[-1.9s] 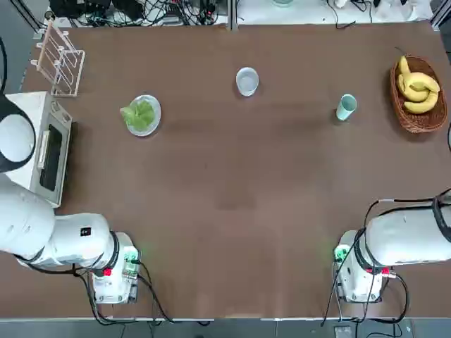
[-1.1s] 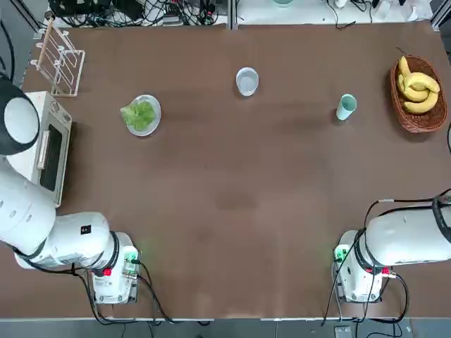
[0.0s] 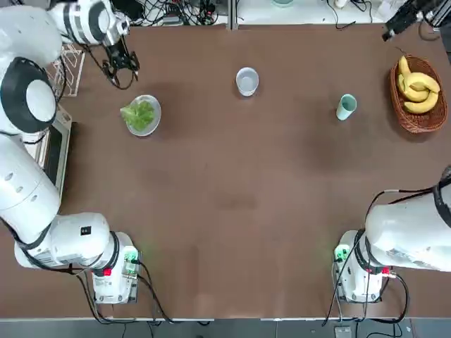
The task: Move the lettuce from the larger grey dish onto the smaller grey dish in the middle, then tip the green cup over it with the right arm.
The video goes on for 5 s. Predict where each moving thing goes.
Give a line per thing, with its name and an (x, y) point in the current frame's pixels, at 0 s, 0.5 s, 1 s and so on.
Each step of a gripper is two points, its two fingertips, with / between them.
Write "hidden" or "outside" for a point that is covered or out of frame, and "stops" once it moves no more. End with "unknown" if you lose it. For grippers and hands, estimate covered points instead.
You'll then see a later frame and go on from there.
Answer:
green lettuce leaf: (139, 115) (139, 115) (139, 115) (138, 112) (150, 94) (186, 81) (223, 79) (239, 69) (242, 71) (245, 72) (245, 74)
left gripper: (118, 84)/(137, 77) (124, 110)/(141, 104) (129, 115)/(142, 110) (132, 111)/(139, 108) (145, 90)/(148, 88) (182, 76)/(186, 74) (218, 76)/(222, 74) (234, 69)/(237, 68) (236, 71)/(240, 69) (237, 73)/(242, 70) (232, 70)/(244, 58)
right gripper: (384, 39)/(385, 28) (383, 76)/(378, 58) (379, 92)/(375, 72) (372, 104)/(369, 82) (364, 110)/(362, 88) (358, 112)/(356, 91) (355, 112)/(353, 92) (354, 113)/(352, 92) (351, 117)/(350, 95) (349, 121)/(348, 98) (345, 118)/(345, 98)

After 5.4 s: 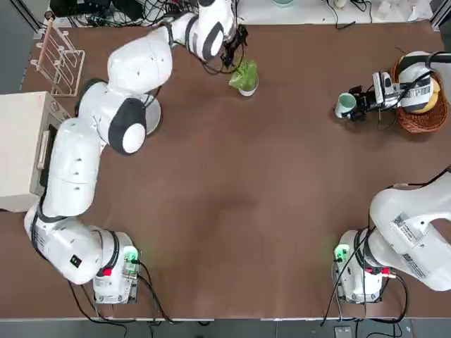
green cup: (345, 105) (342, 101) (336, 82) (322, 70) (309, 61) (291, 57) (277, 61) (268, 64) (263, 67) (260, 70) (256, 73)
left gripper: (228, 68)/(245, 48) (190, 40)/(210, 25) (131, 29)/(150, 17) outside outside outside outside outside outside outside outside
right gripper: (342, 115)/(342, 99) (339, 111)/(339, 94) (333, 92)/(332, 75) (319, 80)/(318, 64) (306, 70)/(305, 55) (287, 66)/(288, 52) (274, 69)/(274, 56) (263, 71)/(265, 59) (258, 72)/(261, 61) (254, 74)/(259, 64) (251, 75)/(257, 68)

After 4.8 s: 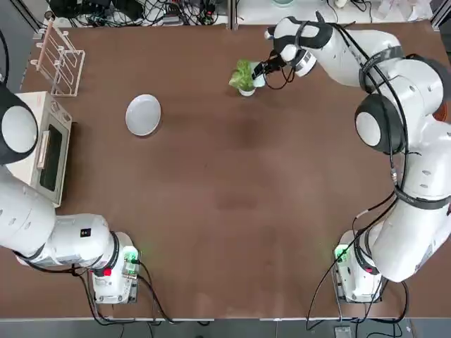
right gripper: (252, 76)/(257, 68) (251, 75)/(258, 69) (250, 75)/(258, 71) (249, 76)/(259, 74) (248, 76)/(259, 75) (247, 74)/(259, 76) (247, 73)/(259, 76) stops

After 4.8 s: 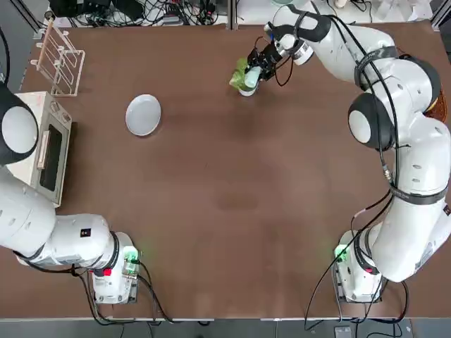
green cup: (252, 75) (252, 76) (251, 75) (251, 73) (257, 71) (272, 71) (291, 72) (323, 79) (340, 89) (346, 100) (350, 109)
right gripper: (246, 70)/(259, 79) (245, 70)/(258, 81) (244, 69)/(257, 81) (244, 67)/(257, 80) (251, 66)/(263, 76) (267, 71)/(276, 69) (287, 76)/(293, 65) (322, 87)/(320, 73) (339, 98)/(334, 82) (344, 110)/(341, 93) (350, 119)/(347, 102)

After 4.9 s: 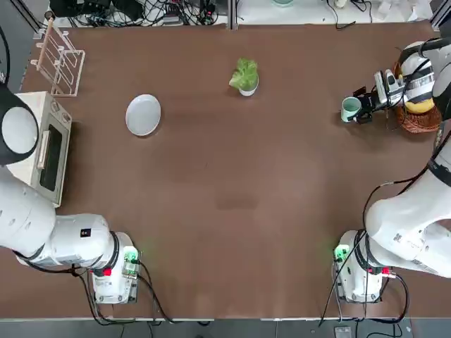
right gripper: (349, 119)/(346, 102) (354, 120)/(350, 101) (360, 121)/(356, 99) (369, 105)/(367, 87) (363, 79)/(366, 67) (356, 55)/(351, 48) (360, 32)/(342, 27) (367, 15)/(347, 10) (368, 10)/(347, 6) outside outside

